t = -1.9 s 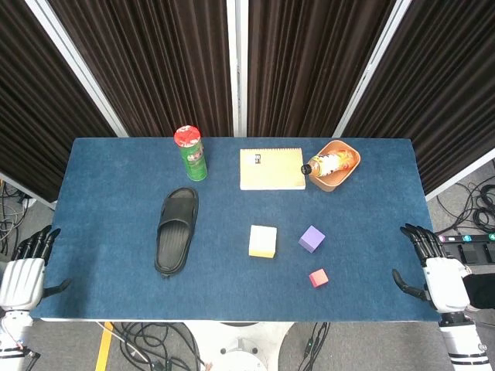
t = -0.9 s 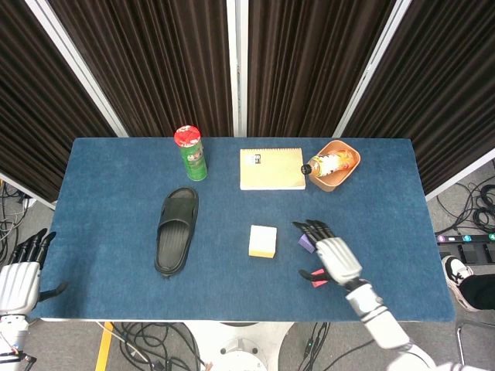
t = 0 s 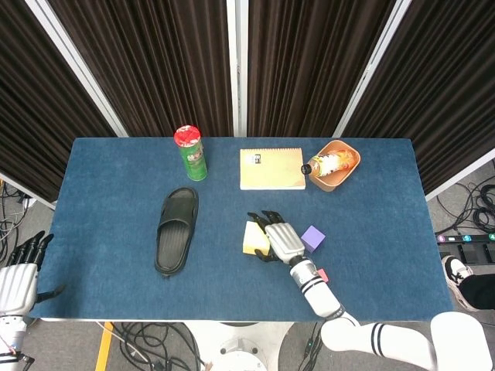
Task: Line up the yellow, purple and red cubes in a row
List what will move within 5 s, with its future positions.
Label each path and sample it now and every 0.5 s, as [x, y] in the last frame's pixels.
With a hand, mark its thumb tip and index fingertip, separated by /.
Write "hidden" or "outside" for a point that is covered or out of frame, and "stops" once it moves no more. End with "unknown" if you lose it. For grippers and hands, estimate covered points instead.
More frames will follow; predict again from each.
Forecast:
yellow cube: [256, 238] [236, 230] stops
purple cube: [312, 239] [312, 239] [312, 239] [312, 239] [312, 239] [308, 237] [292, 235] [271, 231] [262, 228] stops
right robot hand: [255, 250]/[247, 213] [235, 243]/[225, 206] [252, 239]/[241, 200] [302, 245]/[286, 208] [326, 249]/[307, 218] [316, 245]/[302, 222] [298, 244]/[289, 221] [276, 241]/[270, 217] [265, 242]/[258, 209] [275, 234]/[268, 193] [272, 232]/[265, 190]

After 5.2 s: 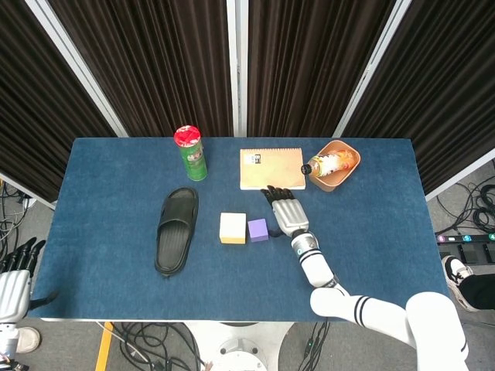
red cube: hidden hidden hidden [319, 278] [319, 278] [319, 277] [314, 267] [293, 236] [274, 230] stops
right robot hand: [268, 232]/[261, 190] [264, 235]/[256, 193] [264, 234]/[256, 193] [281, 241]/[271, 203] [321, 272]/[307, 245] [329, 288]/[315, 264] [318, 275]/[311, 256] [297, 245]/[293, 226] [276, 239]/[274, 220] [274, 239]/[271, 218] [279, 240]/[275, 209]

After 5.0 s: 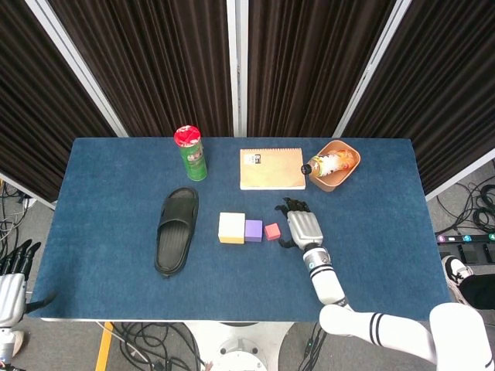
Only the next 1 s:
right robot hand: [279, 240]/[275, 209] [279, 235]/[276, 196] [275, 235]/[271, 196]

